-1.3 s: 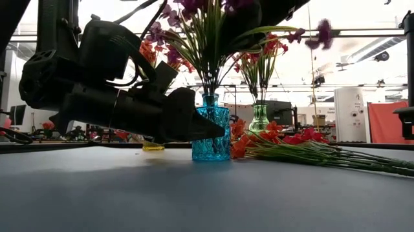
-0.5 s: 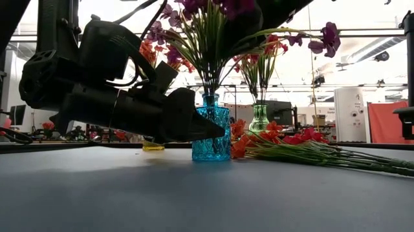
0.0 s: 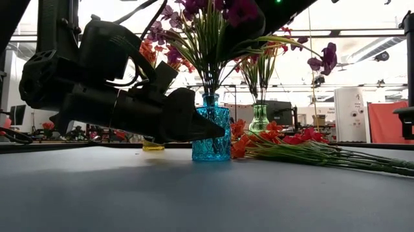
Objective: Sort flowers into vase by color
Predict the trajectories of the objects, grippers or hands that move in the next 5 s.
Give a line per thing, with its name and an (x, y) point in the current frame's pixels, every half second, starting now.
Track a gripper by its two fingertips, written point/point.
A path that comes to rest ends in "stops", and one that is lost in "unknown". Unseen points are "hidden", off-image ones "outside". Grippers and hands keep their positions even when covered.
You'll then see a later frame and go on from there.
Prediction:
purple flower bunch: (225, 47) (226, 46) (227, 45) (228, 43) (232, 41) (235, 39) stops
purple flower bunch: (223, 54) (224, 54) (225, 54) (226, 54) (229, 55) (232, 56) (235, 57) (236, 55) (235, 55) stops
robot's right gripper: (208, 63)/(210, 64) (208, 64)/(210, 64) (207, 63)/(211, 64) (208, 48)/(215, 53) (212, 33)/(219, 41) (210, 24)/(220, 37) (214, 9)/(224, 26) (217, 13)/(226, 29) (217, 3)/(228, 23) (213, 16)/(218, 33) (224, 21)/(227, 34)

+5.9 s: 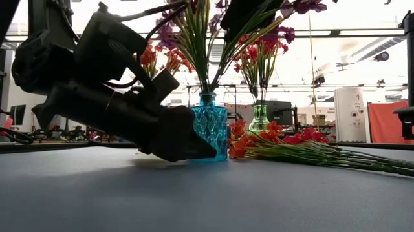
purple flower bunch: (239, 38) (239, 39) (239, 39) (239, 39) (238, 39) (236, 40) (234, 39) (233, 38) (231, 38) (227, 34) (219, 30)
purple flower bunch: (233, 57) (233, 57) (233, 57) (233, 57) (232, 57) (231, 57) (230, 57) (229, 56) (229, 55) (224, 53) (218, 51)
robot's left gripper: (194, 147)/(213, 152) (187, 154)/(206, 159) (175, 134)/(191, 135) (206, 42)/(225, 47) (211, 65)/(230, 73) (213, 69)/(230, 75) (215, 77)/(228, 81) (215, 77)/(221, 78) (214, 77)/(217, 78) (213, 80)/(216, 81) (212, 82)/(215, 82)
robot's right gripper: (223, 28)/(226, 41) (223, 29)/(226, 41) (223, 31)/(223, 41) (221, 30)/(221, 40) (221, 29)/(221, 39) (222, 27)/(221, 39) (219, 22)/(217, 35) (220, 23)/(217, 35) (220, 22)/(218, 35) outside/(215, 12) outside

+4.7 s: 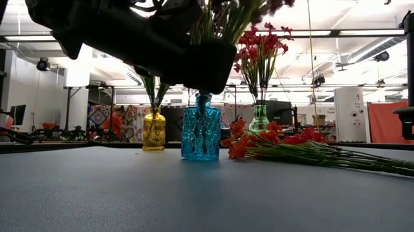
purple flower bunch: (224, 32) (215, 28) (220, 24) (228, 17) (238, 15) (246, 24) (250, 24) (253, 18) (268, 24) (258, 22) (233, 15)
robot's left gripper: (212, 82)/(215, 82) (210, 80)/(213, 81) (202, 75)/(210, 77) (195, 57)/(207, 60) (180, 40)/(192, 43) (203, 42)/(215, 42) outside (254, 28)/outside (285, 29)/outside (297, 22)/(299, 19) (288, 18)/(289, 18)
robot's right gripper: outside/(215, 1) outside outside outside outside outside outside outside outside outside outside

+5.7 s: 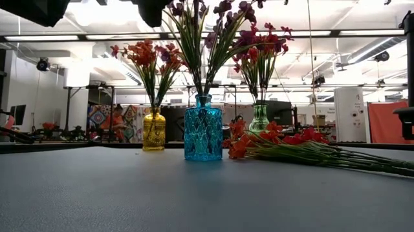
purple flower bunch: (197, 6) hidden hidden hidden (254, 7) (246, 10) (246, 10) (246, 11) (247, 13) (248, 15) (249, 17)
robot's left gripper: outside outside outside (215, 8)/outside (168, 70)/(178, 64) (166, 90)/(168, 81) (166, 98)/(176, 90) (165, 103)/(178, 96) (180, 114)/(186, 103) (192, 122)/(199, 115) (204, 127)/(211, 119)
robot's right gripper: outside outside outside outside outside outside outside outside outside (237, 3)/(237, 4) (237, 8)/(237, 8)

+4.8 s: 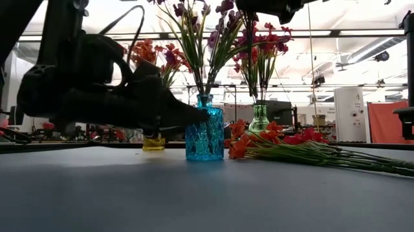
purple flower bunch: (249, 16) (249, 17) (249, 18) (235, 15) (225, 18) (220, 24) (214, 31) (211, 35) (208, 39) (204, 42) (202, 46)
robot's left gripper: (200, 125)/(207, 117) (205, 126)/(214, 118) (209, 132)/(216, 126) (208, 133)/(215, 126) (208, 132)/(215, 129) (208, 134)/(216, 130) (208, 135)/(215, 131) (207, 136)/(215, 132) (204, 140)/(213, 137) (199, 135)/(206, 130) (195, 136)/(204, 129)
robot's right gripper: (237, 6)/(237, 6) (238, 8)/(238, 9) (238, 8)/(238, 9) outside (217, 6)/(218, 7) (212, 21)/(212, 21) (205, 40)/(205, 41) (197, 57)/(198, 57) (197, 52)/(200, 55) (197, 55)/(203, 60) (200, 60)/(206, 66)

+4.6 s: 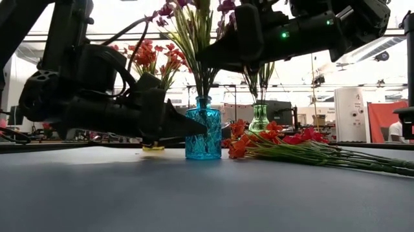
orange flower bunch: (304, 152) (304, 152) (304, 152) (304, 152) (305, 152) (305, 150) (307, 132) (315, 92) (322, 38) hidden hidden
red flower bunch: (340, 149) (340, 149) (340, 149) (340, 149) (340, 149) (340, 148) (339, 145) (334, 139) (337, 146) stops
robot's left gripper: (196, 136)/(204, 130) (195, 136)/(203, 129) (187, 139)/(195, 129) (167, 120)/(169, 103) (158, 95)/(154, 65) (151, 71)/(144, 30) (152, 72)/(146, 31) (152, 72)/(146, 30) (152, 71)/(145, 29) (141, 1)/outside outside
robot's right gripper: (197, 57)/(203, 62) (202, 61)/(209, 66) (216, 69)/(221, 75) (250, 96)/(254, 103) (292, 145)/(298, 150) (306, 166)/(310, 165) (327, 148)/(327, 148) (348, 99)/(348, 101) (362, 51)/(360, 53) outside outside

